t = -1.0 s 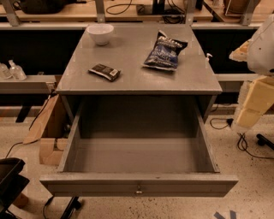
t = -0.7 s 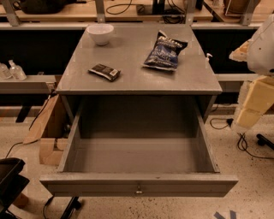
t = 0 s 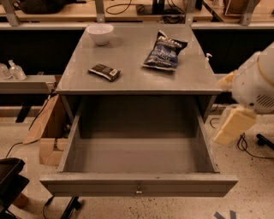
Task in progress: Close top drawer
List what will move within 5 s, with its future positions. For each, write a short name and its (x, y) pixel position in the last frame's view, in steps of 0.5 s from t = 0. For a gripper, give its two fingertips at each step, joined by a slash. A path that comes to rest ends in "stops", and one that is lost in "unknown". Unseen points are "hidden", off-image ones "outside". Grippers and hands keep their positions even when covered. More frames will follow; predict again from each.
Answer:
gray top drawer: (139, 150) (139, 150) (139, 150) (139, 150) (139, 150) (139, 150) (139, 145) (139, 137) (139, 128) (139, 125) (139, 118)
robot gripper with yellow fingers: (217, 85)/(216, 142) (202, 135)/(198, 157) (194, 177)/(192, 186) (187, 204)/(185, 211) (180, 211)/(180, 216) (176, 201)/(175, 206) (174, 192)/(173, 198) (172, 183)/(171, 188) (167, 168)/(165, 173) (159, 152)/(158, 156) (155, 139)/(155, 143)

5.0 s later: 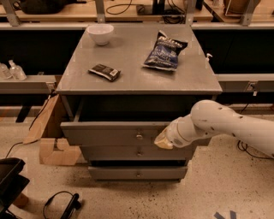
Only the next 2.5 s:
gray top drawer: (139, 118) (139, 118) (139, 114) (139, 110) stops
robot gripper with yellow fingers: (155, 139)/(155, 143) (155, 138)/(154, 142) (155, 133)/(154, 136) (156, 128)/(154, 133) (156, 127)/(153, 137) (156, 127)/(152, 141)

